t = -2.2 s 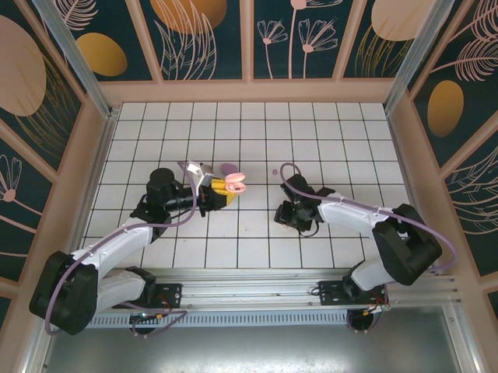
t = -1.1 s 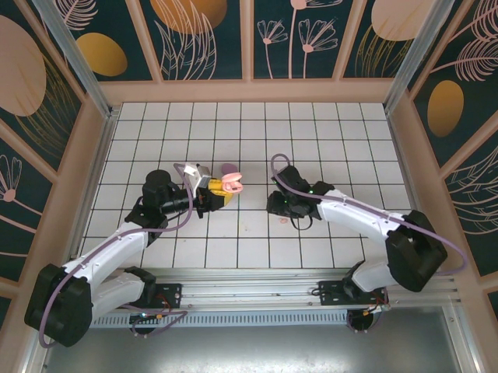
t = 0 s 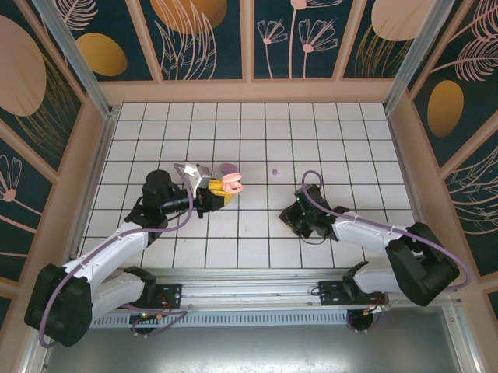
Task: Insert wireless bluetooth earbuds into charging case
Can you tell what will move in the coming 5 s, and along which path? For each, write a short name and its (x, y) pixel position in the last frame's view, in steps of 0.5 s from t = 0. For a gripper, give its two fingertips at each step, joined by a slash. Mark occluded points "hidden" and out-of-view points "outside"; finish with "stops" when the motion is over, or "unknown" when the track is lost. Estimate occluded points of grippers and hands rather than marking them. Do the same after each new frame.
robot's right gripper: (280, 217)/(286, 222) (280, 217)/(285, 221) (278, 214)/(282, 217) (280, 211)/(284, 214) (277, 217)/(283, 219) (277, 216)/(280, 217) (255, 192)/(259, 193) (243, 187)/(246, 186) (237, 188)/(240, 187) (236, 190)/(238, 189) (232, 192)/(239, 189)

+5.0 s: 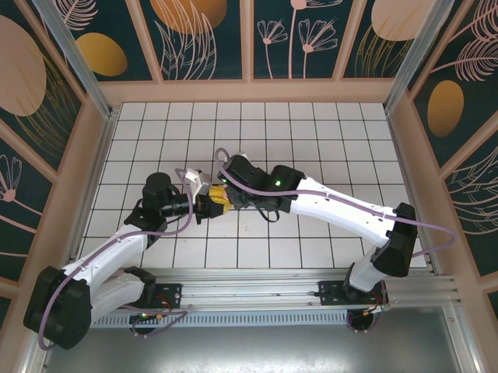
peach pink charging case: hidden hidden (233, 189) (231, 189) (229, 191) (228, 185) (227, 182) (237, 176) (264, 186) (291, 205) (293, 207)
robot's left gripper: (229, 194)/(231, 200) (229, 194)/(232, 201) (229, 192)/(232, 199) (227, 191)/(229, 199) (225, 190)/(227, 198) (223, 184)/(226, 192) (223, 182)/(226, 189) (221, 177)/(228, 195) (203, 167)/(223, 184) (193, 166)/(217, 174) (196, 166)/(219, 175)
robot's right gripper: (232, 192)/(239, 189) (231, 193)/(238, 189) (228, 185)/(236, 181) (237, 166)/(245, 165) (230, 182)/(241, 180) (238, 178)/(249, 179) (229, 182)/(234, 183) (238, 174)/(240, 176) (272, 180)/(274, 183) (296, 203)/(299, 206) (297, 206)/(300, 208)

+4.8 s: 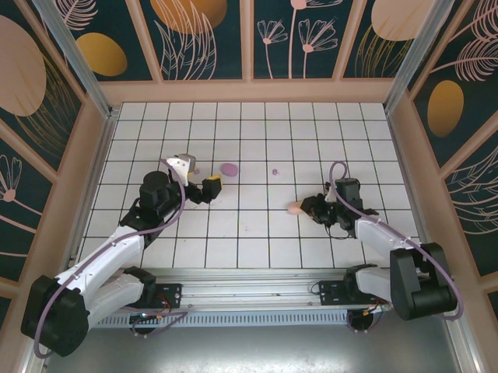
purple charging case: (229, 169) (229, 169) (229, 169) (229, 169) (229, 169) hidden hidden hidden (233, 172) (230, 181) (231, 191)
robot's left gripper: (196, 166)/(219, 175) (198, 166)/(220, 175) (199, 167)/(221, 176) (197, 168)/(220, 176) (193, 174)/(217, 180) (180, 185)/(203, 186) (181, 186)/(204, 186) (180, 188)/(203, 187) (187, 175)/(206, 184) (203, 171)/(215, 194) (222, 181)/(228, 201)
robot's right gripper: (300, 205)/(303, 207) (292, 205)/(295, 207) (289, 202)/(297, 207) (292, 186)/(305, 191) (256, 167)/(270, 165) (228, 170)/(242, 163) (222, 175)/(236, 166) (225, 174)/(233, 167) (231, 181)/(236, 175) (232, 186)/(234, 177) (234, 199)/(235, 188)

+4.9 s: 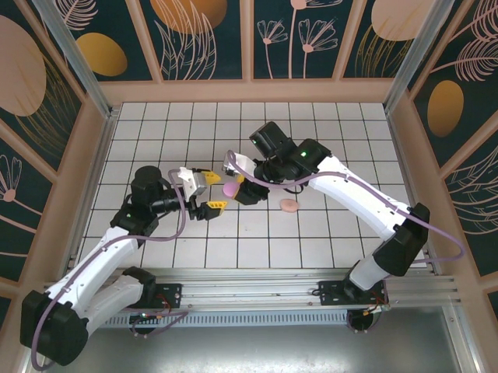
purple charging case: (231, 190) (232, 194) (231, 194) (232, 195) (232, 194) (233, 196) (233, 196) (228, 191) (214, 185) (200, 183) (197, 182)
robot's left gripper: (220, 180)/(227, 201) (225, 185)/(229, 203) (227, 188)/(230, 204) (229, 191)/(231, 204) (229, 192)/(231, 201) (227, 194)/(229, 202) (228, 198)/(229, 206) (225, 195)/(227, 201) (208, 191)/(212, 195) (194, 189)/(198, 193) (192, 191)/(197, 194)
robot's right gripper: (233, 196)/(235, 186) (234, 201)/(235, 191) (234, 201)/(235, 191) (233, 202)/(234, 192) (235, 200)/(236, 190) (234, 196)/(235, 183) (236, 186)/(239, 171) (246, 166)/(253, 153) (246, 158)/(256, 158) (193, 152)/(201, 150) (184, 168)/(191, 163)

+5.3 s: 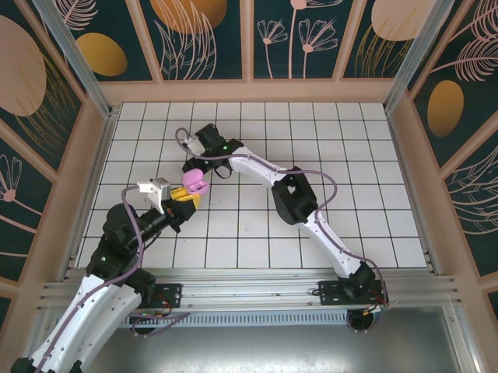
purple charging case: (195, 182) (194, 182) (194, 182) (194, 183) (195, 183) (197, 182) (201, 181) (204, 181) stops
robot's left gripper: (191, 191)/(196, 194) (190, 191)/(195, 194) (190, 191)/(195, 194) (190, 191)/(195, 195) (191, 191)/(196, 195) (192, 191)/(197, 194) (198, 189)/(203, 192) (199, 189)/(203, 192) stops
robot's right gripper: (184, 171)/(191, 164) (184, 174)/(191, 167) (188, 174)/(195, 166) (194, 172)/(200, 165) (201, 169)/(204, 166) (217, 182)/(219, 181) (241, 201)/(245, 199) (240, 187)/(247, 185) (244, 204)/(252, 206) (244, 206)/(251, 209) (244, 198)/(249, 200)

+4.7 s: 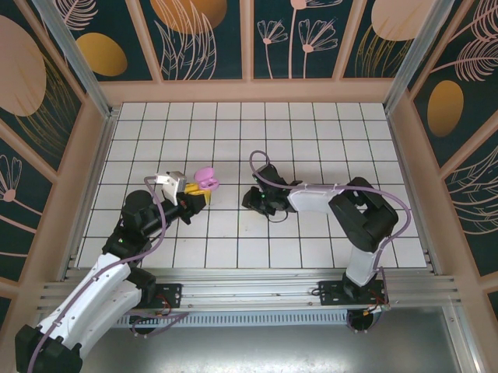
purple charging case: (206, 179) (206, 179) (207, 181) (209, 183) (217, 183) (225, 183) (231, 183) (231, 184) hidden hidden (228, 189)
robot's left gripper: (202, 186)/(207, 190) (202, 186)/(206, 190) (201, 187)/(206, 190) (205, 191)/(209, 195) (214, 189)/(218, 193) (225, 187)/(229, 192) (227, 187)/(230, 193) (227, 187)/(230, 193) (226, 189)/(230, 194) (225, 189)/(229, 194) (223, 193)/(227, 198)
robot's right gripper: (244, 203)/(250, 205) (243, 196)/(249, 198) (243, 196)/(247, 197) (250, 189)/(252, 189) (259, 177)/(262, 178) (245, 184)/(247, 184) (230, 187)/(233, 187) (227, 184)/(229, 183) (223, 187)/(229, 186) (220, 187)/(228, 186) (252, 160)/(260, 159)

